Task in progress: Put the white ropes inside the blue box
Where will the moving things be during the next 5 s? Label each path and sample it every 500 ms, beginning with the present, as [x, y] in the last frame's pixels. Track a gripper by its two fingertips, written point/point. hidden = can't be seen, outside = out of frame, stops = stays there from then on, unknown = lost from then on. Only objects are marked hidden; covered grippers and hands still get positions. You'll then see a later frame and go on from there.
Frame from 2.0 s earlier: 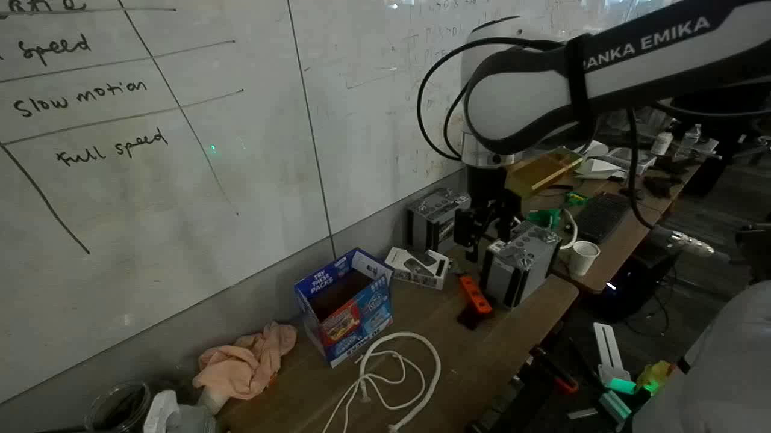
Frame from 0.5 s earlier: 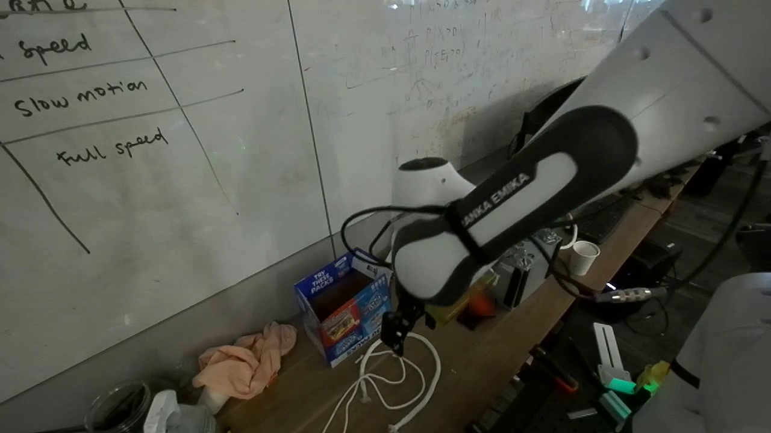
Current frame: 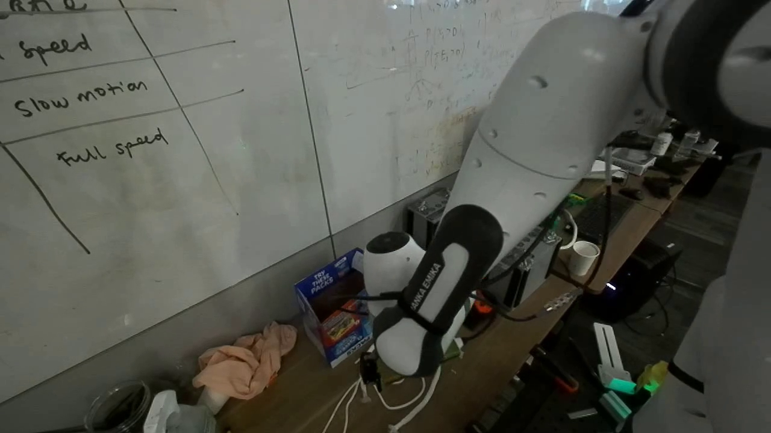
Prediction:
gripper: [417, 370]/[380, 386] [383, 380]/[347, 381] [370, 388]/[341, 376] [369, 383]/[348, 363] [377, 380]/[358, 359] [381, 383]/[362, 361] [381, 385]/[363, 362] [377, 392]/[361, 368] [377, 400]/[361, 375] [372, 394]/[362, 379] [368, 385]/[366, 383]

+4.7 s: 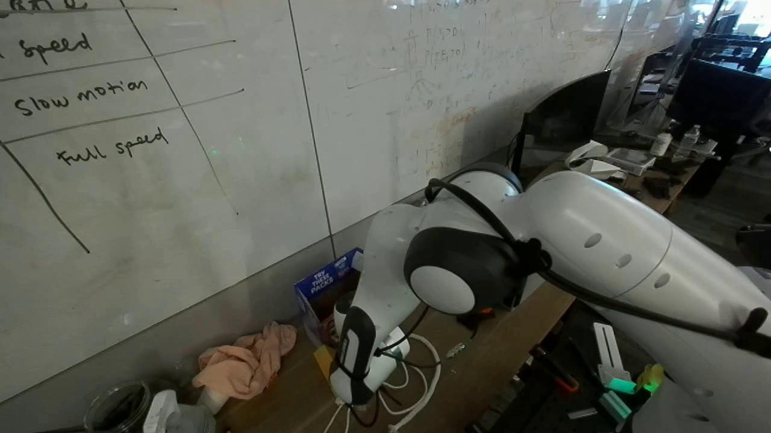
thin white rope: [369, 391] [369, 386] [349, 343] [335, 286] [325, 220] [326, 230] [327, 239] [328, 250] [333, 258] hidden hidden
gripper: [369, 390]/[364, 382] [366, 373]/[364, 371] [341, 316]/[339, 314] [325, 241]/[322, 240] [309, 172]/[306, 170] [301, 172]/[298, 170] [315, 193]/[313, 192] [320, 204]/[318, 203] [326, 211]/[325, 211] [337, 221]/[324, 216] [354, 212]/[323, 211]

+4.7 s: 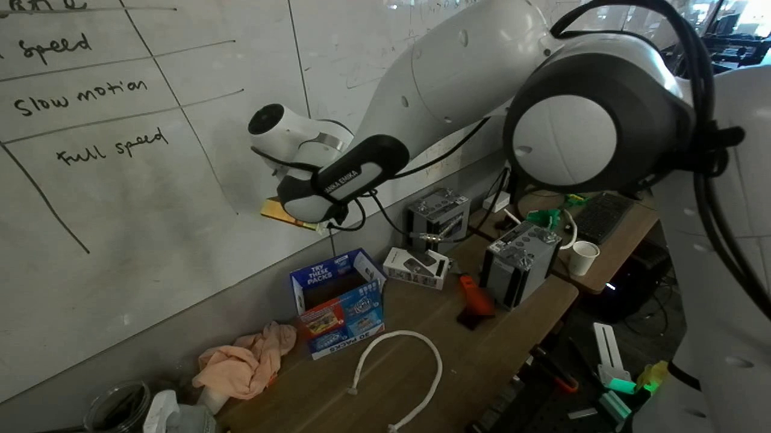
gripper: [341, 220]/[322, 215] [366, 208]/[332, 211] [404, 237]/[372, 248] [431, 286]/[407, 302] [437, 312]/[417, 329] [435, 315]/[416, 332] [442, 321]/[423, 337] [444, 330]/[425, 346] [443, 333]/[424, 349] [438, 337]/[425, 348] [430, 342]/[428, 343]

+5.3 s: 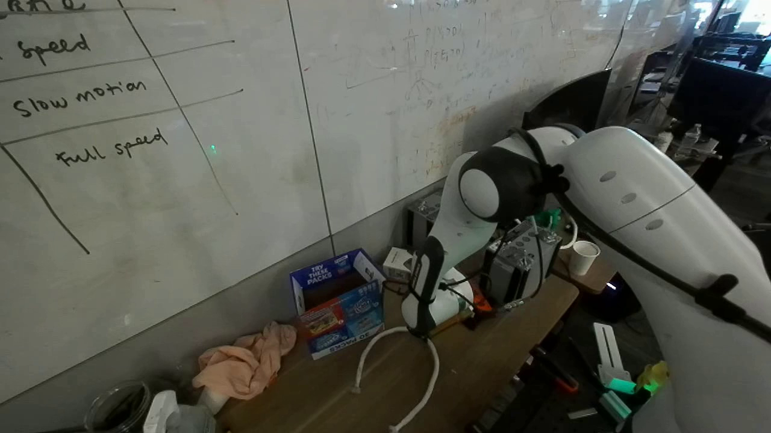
thick white rope: [400, 372] [385, 332] [366, 294] [320, 262] [277, 235] [288, 239] [298, 242] [307, 246] [311, 251] [317, 260] [326, 278]
gripper: [428, 338]/[425, 340] [400, 299]/[397, 300] [367, 258]/[364, 260] [324, 208]/[320, 209] [276, 175]/[271, 177] [290, 192]/[286, 194] [303, 202]/[300, 204] [305, 201]/[302, 204] [308, 210]/[305, 212] [316, 223]/[314, 225] [325, 232]/[324, 236]

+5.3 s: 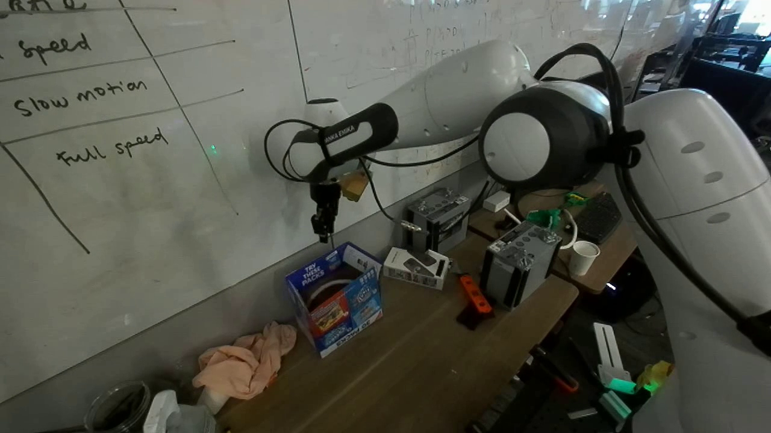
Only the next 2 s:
gripper: [331, 231]/[326, 241] [361, 210]/[347, 226] [402, 192]/[384, 209] [431, 197]/[412, 217] [459, 229]/[434, 251]

